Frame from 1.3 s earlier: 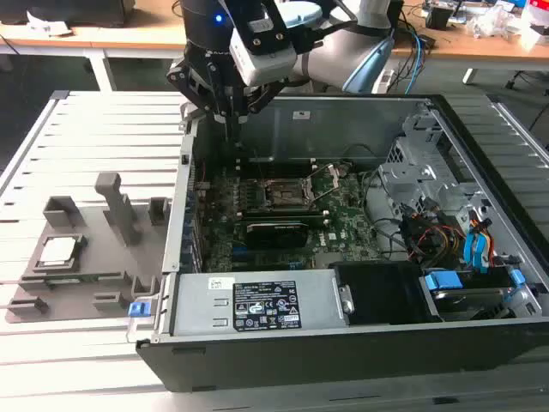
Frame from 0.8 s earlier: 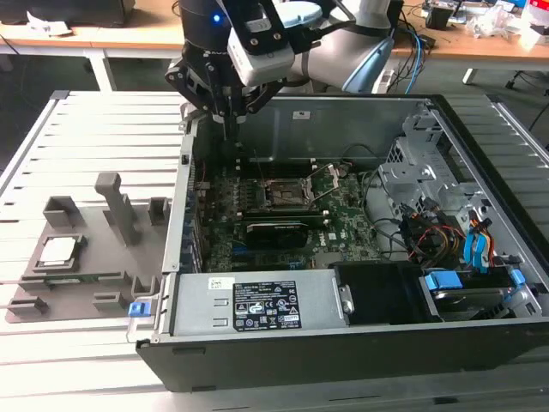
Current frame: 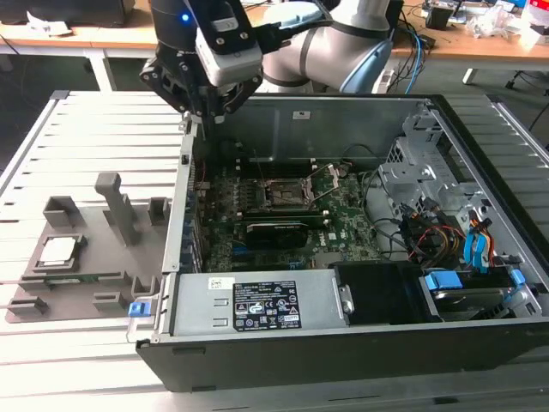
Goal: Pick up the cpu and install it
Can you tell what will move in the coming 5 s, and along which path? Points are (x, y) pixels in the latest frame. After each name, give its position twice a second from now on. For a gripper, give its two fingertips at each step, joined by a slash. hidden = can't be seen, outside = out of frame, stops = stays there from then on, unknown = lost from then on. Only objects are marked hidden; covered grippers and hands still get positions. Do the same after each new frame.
gripper: (215, 151)/(215, 151) (196, 151)/(196, 151) (183, 151)/(182, 151) (173, 152)/(172, 152) (161, 152)/(160, 152) (147, 152)/(147, 152) (131, 153)/(130, 153) (113, 153)/(113, 153) (94, 153)/(94, 153) (74, 154)/(74, 154) (58, 154)/(58, 154)

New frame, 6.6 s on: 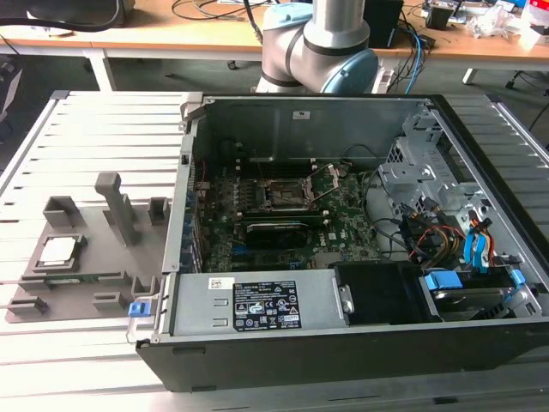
gripper: (21, 155)/(21, 155) (21, 155)/(21, 155) (23, 155)/(18, 155) (35, 155)/(5, 154) (40, 154)/outside (38, 160)/outside (40, 162)/outside (43, 166)/(2, 166) (45, 170)/(5, 170) (48, 175)/(9, 174) (50, 178)/(12, 178)

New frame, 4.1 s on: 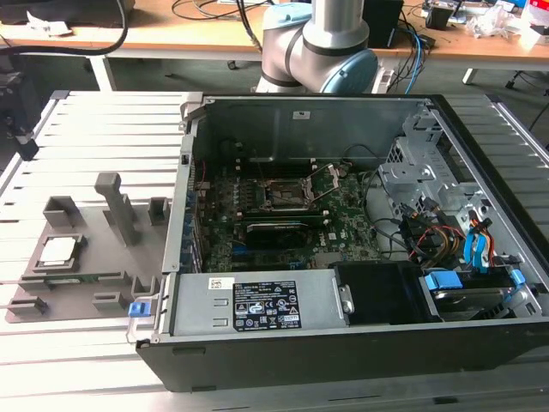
gripper: (46, 171)/(6, 171) (49, 176)/(10, 175) (51, 179)/(12, 178) (54, 183)/(16, 183) (56, 187)/(19, 186) (58, 190)/(21, 189) (60, 193)/(24, 193) (62, 196)/(26, 195) (64, 199)/(28, 199) (66, 203)/(31, 202) (68, 205)/(32, 204)

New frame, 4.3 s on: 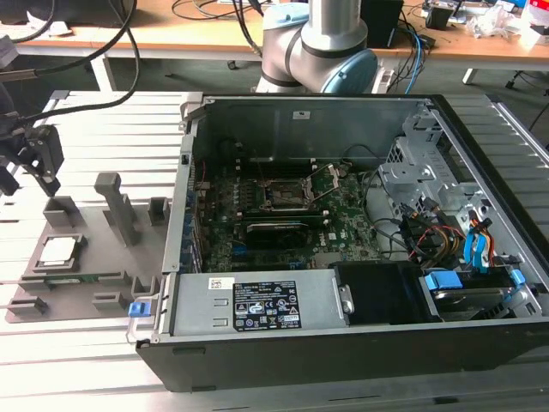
gripper: (65, 201)/(30, 201) (67, 204)/(32, 203) (68, 206)/(33, 205) (70, 208)/(35, 207) (71, 210)/(37, 210) (73, 213)/(39, 213) (74, 215)/(40, 215) (75, 216)/(41, 216) (76, 218)/(43, 217) (77, 219)/(44, 219) (79, 221)/(46, 221)

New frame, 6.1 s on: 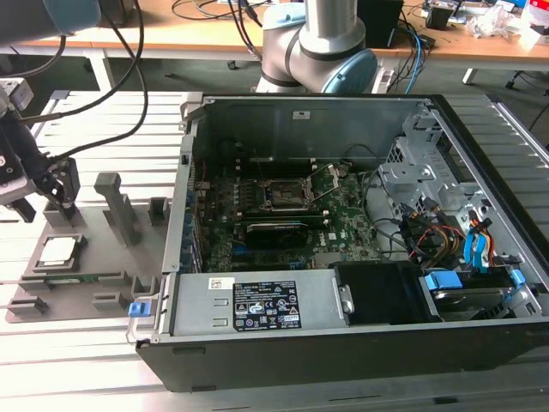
gripper: (80, 222)/(47, 225) (79, 226)/(46, 228) (80, 236)/(46, 238) (82, 243)/(48, 246) (84, 246)/(51, 249) (84, 249)/(51, 252) (85, 251)/(53, 254) (86, 252)/(54, 255) stops

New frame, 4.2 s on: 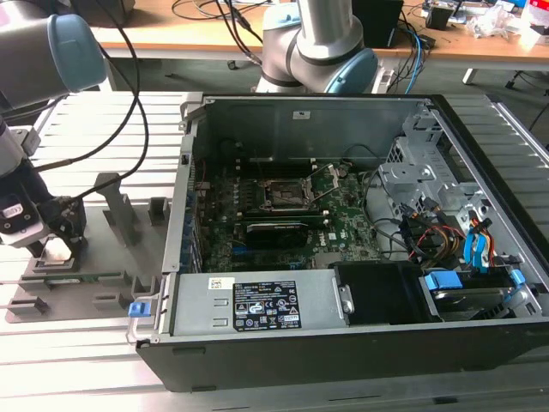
silver-topped CPU: (58, 251) (58, 251) (58, 251) (58, 251) (58, 251) (58, 251) (56, 248) (53, 245) (51, 241) (47, 238) (43, 233)
gripper: (86, 253)/(54, 257) (87, 255)/(55, 258) (86, 255)/(55, 259) (85, 256)/(57, 259) (85, 256)/(57, 259) (85, 256)/(57, 259) (84, 254)/(55, 257) (82, 251)/(53, 254) (80, 248)/(51, 252) (79, 246)/(49, 249) (76, 242)/(45, 245)

